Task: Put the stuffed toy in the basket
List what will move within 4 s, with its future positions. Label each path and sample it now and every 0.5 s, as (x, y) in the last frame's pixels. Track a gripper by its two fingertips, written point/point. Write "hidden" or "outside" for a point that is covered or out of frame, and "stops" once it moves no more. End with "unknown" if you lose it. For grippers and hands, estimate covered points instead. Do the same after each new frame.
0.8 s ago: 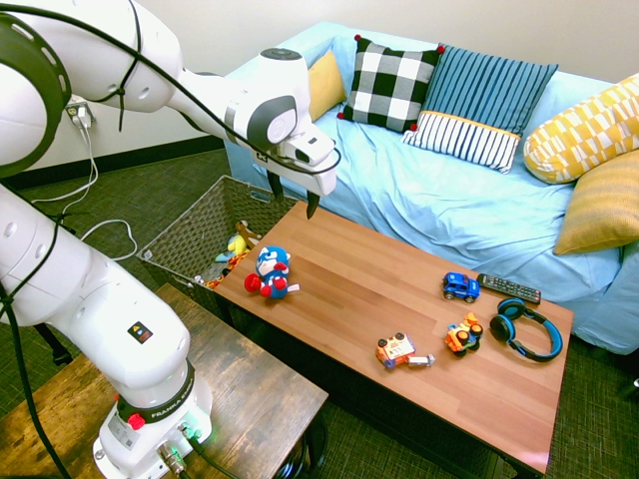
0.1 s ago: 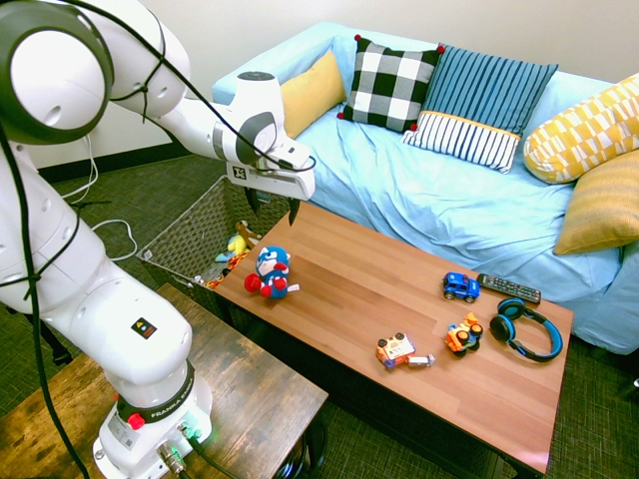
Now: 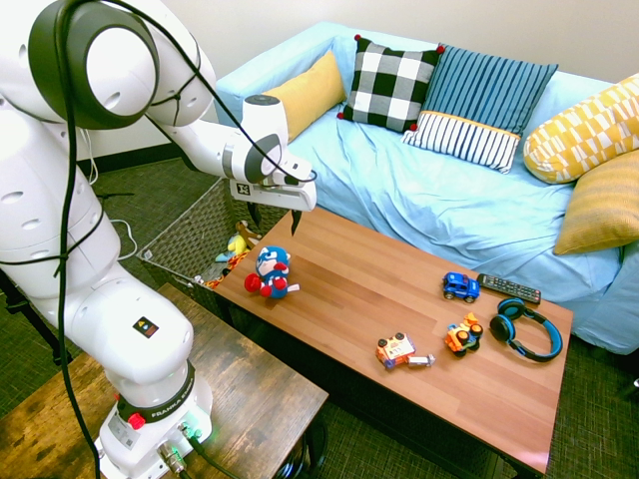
blue and red stuffed toy: (271, 273) (271, 273) (271, 273) (270, 273) (272, 271) (271, 256) (250, 218) (237, 212) (234, 210)
gripper: (293, 225)/(263, 220) (288, 239)/(258, 237) (286, 250)/(257, 253) (288, 260)/(260, 264) (287, 266)/(259, 267) (287, 253)/(270, 253) (257, 206)/(244, 206) (249, 208)/(237, 208) (247, 205)/(234, 203)

